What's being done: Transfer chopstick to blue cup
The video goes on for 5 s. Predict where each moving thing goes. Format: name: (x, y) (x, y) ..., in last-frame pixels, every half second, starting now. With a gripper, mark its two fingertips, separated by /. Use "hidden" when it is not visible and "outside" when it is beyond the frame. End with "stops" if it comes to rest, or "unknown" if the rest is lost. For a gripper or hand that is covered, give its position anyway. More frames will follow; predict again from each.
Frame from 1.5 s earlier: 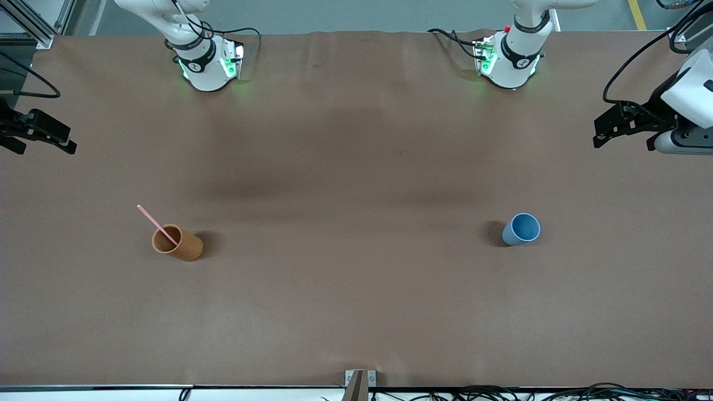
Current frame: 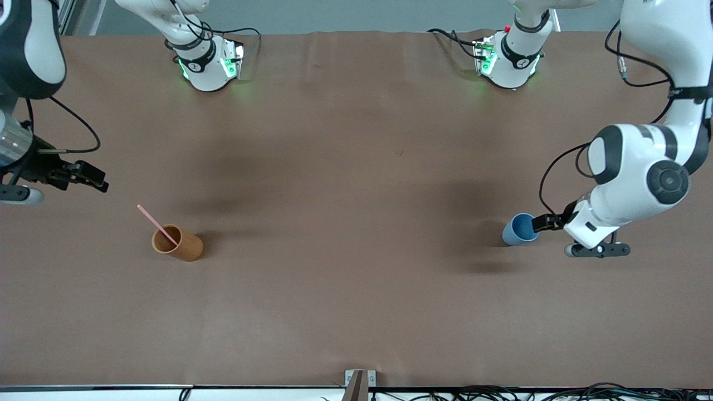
pink chopstick: (162, 229) (162, 229) (162, 229) (159, 228) (153, 223) (147, 219) (160, 207) (196, 187) (281, 188) (336, 191) (347, 191)
blue cup: (520, 229) (521, 232) (521, 234) (498, 231) (444, 222) (390, 213) (361, 209) stops
robot's left gripper: (537, 229)/(570, 228) (525, 229)/(554, 229) (529, 230)/(538, 230) (533, 237)/(535, 236) (445, 214)/(446, 213) (383, 201)/(384, 200) (369, 204)/(370, 203) (373, 212)/(387, 206) (444, 190)/(484, 184) (564, 171)/(609, 171) (589, 140)/(637, 145)
robot's right gripper: (67, 186)/(104, 188) (108, 201)/(136, 203) (125, 210)/(145, 211) (135, 207)/(148, 208) (141, 208)/(144, 208) (133, 200)/(136, 200) (94, 158)/(98, 158) (161, 145)/(165, 145) (272, 149)/(276, 149) (343, 155)/(346, 156) (352, 153)/(356, 154)

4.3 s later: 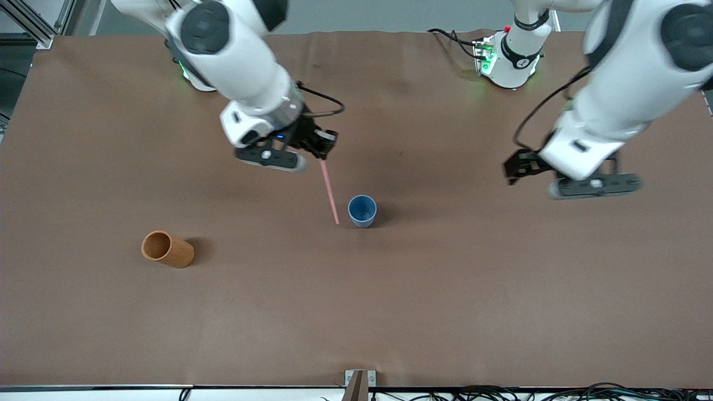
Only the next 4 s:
pink chopstick: (330, 190) (342, 191) (353, 192) (360, 193) stops
robot's left gripper: (512, 181)/(555, 178) (585, 149)/(632, 153) stops
robot's right gripper: (321, 155)/(325, 155) (349, 152)/(353, 153) (351, 164)/(355, 165) (346, 176)/(364, 178) (237, 173)/(279, 179) (89, 171)/(137, 174) (13, 137)/(66, 139) (10, 134)/(59, 135) (3, 140)/(52, 140)

